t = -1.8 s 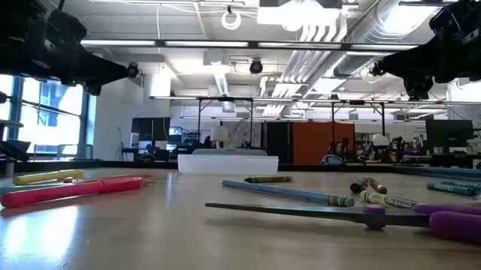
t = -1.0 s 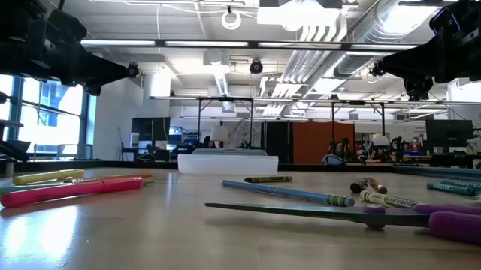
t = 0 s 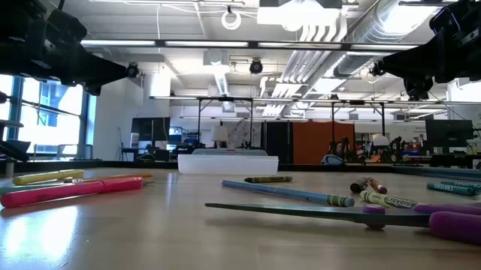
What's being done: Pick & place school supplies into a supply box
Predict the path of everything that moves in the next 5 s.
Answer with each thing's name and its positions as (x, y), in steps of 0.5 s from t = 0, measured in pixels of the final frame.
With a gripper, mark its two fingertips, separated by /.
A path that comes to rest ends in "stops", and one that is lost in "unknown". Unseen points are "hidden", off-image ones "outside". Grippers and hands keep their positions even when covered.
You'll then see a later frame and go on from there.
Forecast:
robot's left gripper: (127, 72)/(124, 68) (127, 72)/(124, 68) (127, 72)/(124, 68) (127, 72)/(124, 68) (127, 72)/(124, 68) (129, 73)/(126, 69) (127, 72)/(124, 67) (130, 75)/(128, 69) (131, 77)/(130, 71) (132, 78)/(131, 73) (129, 80)/(131, 76)
robot's right gripper: (381, 62)/(378, 65) (381, 62)/(378, 65) (381, 62)/(378, 65) (381, 62)/(378, 65) (381, 62)/(379, 65) (381, 62)/(379, 65) (381, 62)/(379, 65) (381, 62)/(379, 65) (381, 38)/(379, 41) (382, 17)/(381, 19) (366, 32)/(365, 35)

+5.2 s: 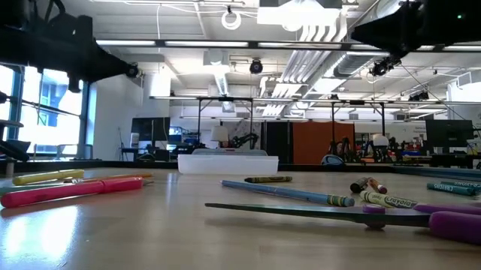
crayon with yellow wrapper: (268, 179) (268, 179) (268, 179) (270, 179) (267, 179) (240, 160) (223, 149) hidden hidden hidden hidden
robot's left gripper: (128, 70)/(130, 66) (127, 57)/(129, 52) (127, 57)/(129, 53) (127, 58)/(129, 53) (127, 60)/(129, 55) (127, 61)/(129, 56) (127, 62)/(129, 58) (128, 55)/(130, 49) (122, 71)/(126, 68) (79, 128)/(83, 128) (74, 156)/(78, 156)
robot's right gripper: (348, 35)/(347, 37) (292, 114)/(290, 114) (265, 158)/(260, 159) (267, 187)/(262, 186) (251, 178)/(249, 178) (215, 129)/(215, 128) (224, 149)/(224, 148) (217, 145)/(220, 142) (198, 117)/(200, 113) (213, 131)/(215, 125) (226, 138)/(227, 131)

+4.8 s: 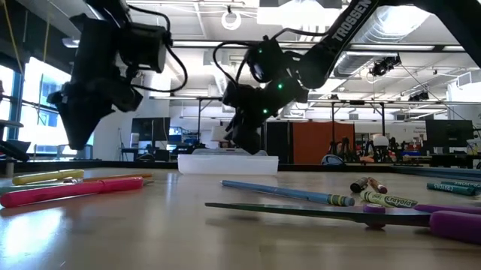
yellow pen: (48, 177) (48, 177) (48, 177) (48, 177) (48, 177) (48, 177) (48, 177) (48, 177) (50, 177) (64, 176) (83, 174)
robot's left gripper: (73, 150)/(78, 150) (68, 154)/(72, 155) (71, 154)/(76, 156) (76, 153)/(79, 155) (74, 153)/(77, 155) (74, 153)/(78, 155) (70, 152)/(84, 156) (55, 162)/(69, 168) (56, 180)/(67, 186) (101, 183)/(107, 187) (111, 183)/(117, 186)

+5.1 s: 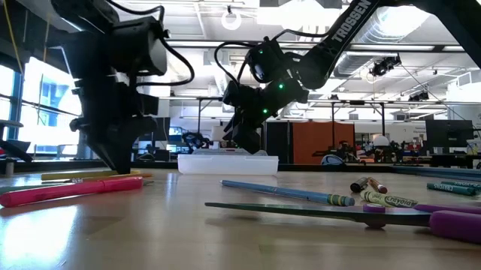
yellow pen: (89, 174) (113, 173) (112, 173) (152, 162) (193, 151) hidden hidden hidden hidden hidden hidden
robot's left gripper: (115, 183)/(121, 186) (141, 174)/(145, 177) (136, 173)/(140, 176) (172, 136)/(174, 139) (217, 123)/(219, 124) (206, 141)/(207, 143) (166, 75)/(168, 76) (110, 100)/(117, 95) (69, 125)/(74, 119) (79, 135)/(83, 134) (72, 167)/(74, 166)
robot's right gripper: (223, 138)/(225, 131) (223, 138)/(224, 131) (220, 124)/(223, 119) (256, 72)/(261, 66) (280, 57)/(286, 53) (273, 73)/(278, 70) (258, 72)/(261, 72) (275, 102)/(278, 100) (280, 112)/(284, 111) (250, 77)/(256, 78) (226, 57)/(229, 60)

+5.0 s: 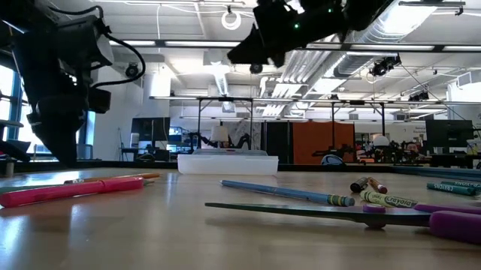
robot's left gripper: (72, 167)/(74, 166) (84, 163)/(88, 161) (105, 155)/(110, 152) (137, 131)/(143, 129) (142, 125)/(147, 124) stops
robot's right gripper: (226, 57)/(229, 60) (214, 74)/(215, 76) (347, 85)/(351, 94) (456, 110)/(470, 109) outside outside outside outside outside (410, 155)/(412, 155) (267, 92)/(268, 93)

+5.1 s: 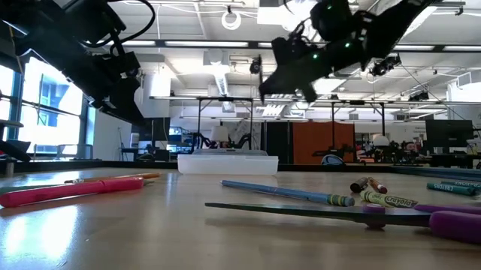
dark pen: (261, 80) (239, 127) hidden hidden hidden hidden hidden hidden hidden hidden hidden
robot's right gripper: (257, 92)/(258, 93) (247, 137)/(247, 137) (244, 152)/(245, 151) (251, 123)/(253, 123) (381, 114)/(384, 115) (466, 114)/(470, 112) (431, 145)/(442, 148) (444, 168)/(453, 172) (450, 166)/(459, 168) (453, 183)/(462, 185) (442, 187)/(450, 189)

